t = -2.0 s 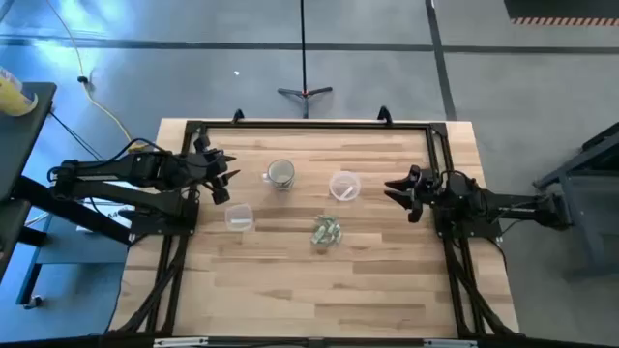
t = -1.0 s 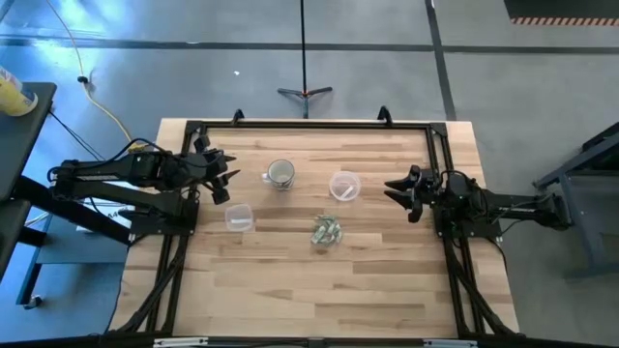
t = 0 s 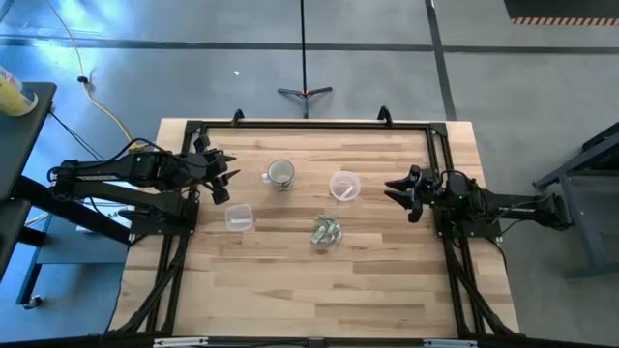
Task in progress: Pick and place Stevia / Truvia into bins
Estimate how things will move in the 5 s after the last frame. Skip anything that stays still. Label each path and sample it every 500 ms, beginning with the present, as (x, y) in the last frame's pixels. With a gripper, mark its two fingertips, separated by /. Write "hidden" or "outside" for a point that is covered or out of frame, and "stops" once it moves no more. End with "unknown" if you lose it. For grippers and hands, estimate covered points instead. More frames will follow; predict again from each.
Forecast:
right gripper: (384, 183)/(384, 192) (394, 162)/(389, 171) (394, 171)/(392, 174) (377, 191)/(376, 202) (347, 200)/(348, 214) (329, 205)/(331, 218) (325, 213)/(328, 224) (326, 217)/(328, 227) (327, 219)/(328, 228) (327, 219)/(327, 223) (323, 212)/(322, 216)

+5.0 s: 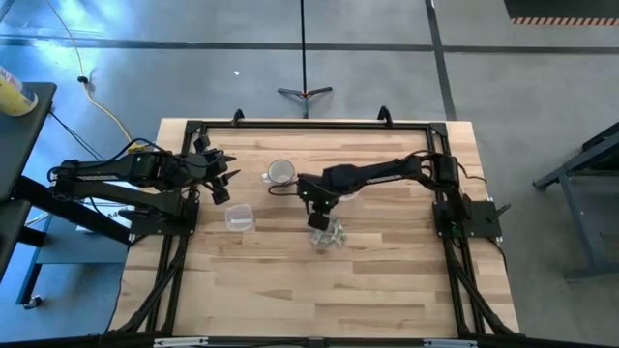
right gripper: (323, 212)/(322, 216) (323, 205)/(322, 209) (325, 211)/(324, 214) (326, 213)/(326, 217) (326, 213)/(326, 217) (326, 211)/(325, 216) (326, 210)/(325, 215) (332, 202)/(331, 207) (338, 194)/(337, 199) (347, 188)/(346, 196) (333, 204)/(334, 214)

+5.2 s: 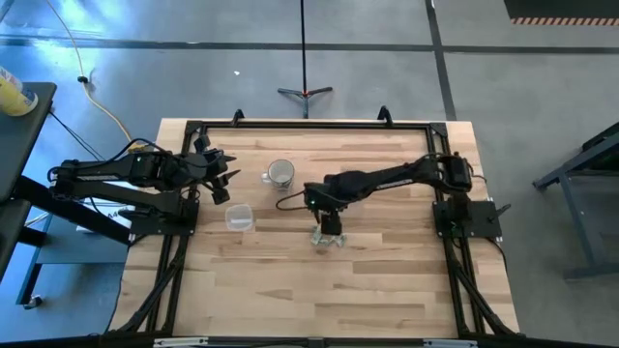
round clear plastic container: hidden hidden hidden hidden (348, 201) hidden hidden (341, 211) (341, 205) (341, 194) (342, 189)
right gripper: (328, 211)/(329, 221) (328, 212)/(328, 220) (329, 213)/(328, 218) (336, 208)/(335, 212) (347, 199)/(347, 203) (349, 206)/(351, 211) (346, 214)/(348, 220) (348, 221)/(350, 227) (345, 220)/(346, 226) (338, 211)/(338, 217) (336, 219)/(338, 228)

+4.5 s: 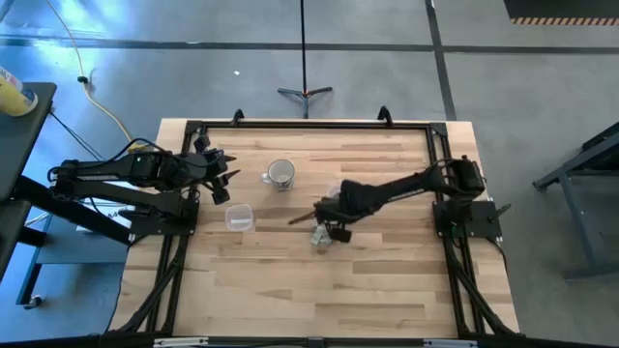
right gripper: (338, 211)/(338, 217) (336, 219)/(338, 228) (335, 227)/(338, 238) (335, 228)/(338, 237) (336, 229)/(337, 234) (339, 211)/(339, 213) (343, 185)/(342, 189) (343, 195)/(343, 205) (342, 231)/(346, 242) stops

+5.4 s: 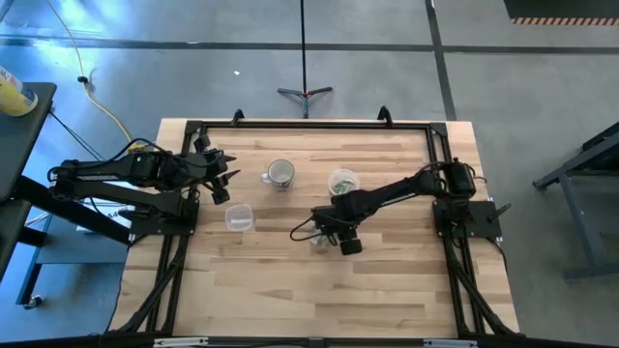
green sweetener packet: hidden hidden (340, 240) (340, 240) hidden hidden hidden hidden hidden hidden (342, 186)
right gripper: (344, 236)/(345, 239) (338, 218)/(338, 221) (348, 189)/(344, 197) (347, 208)/(349, 219) (343, 231)/(346, 242) (342, 236)/(344, 245) (344, 237)/(344, 242) (345, 224)/(344, 228) (345, 201)/(344, 208) (342, 189)/(341, 197) (325, 218)/(330, 228)

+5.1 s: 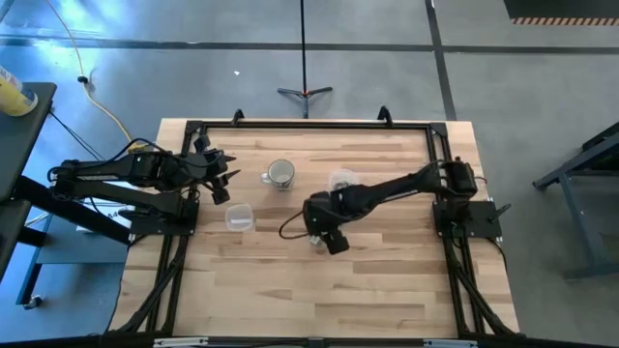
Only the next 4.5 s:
green sweetener packet: (318, 235) hidden hidden hidden hidden hidden (341, 186) (341, 186) hidden hidden
right gripper: (322, 223)/(328, 234) (321, 228)/(324, 235) (319, 233)/(321, 237) (326, 210)/(325, 215) (346, 182)/(342, 191) (335, 202)/(335, 213) (324, 219)/(320, 229) (321, 225)/(318, 233) (315, 212)/(314, 216) (337, 189)/(336, 193)

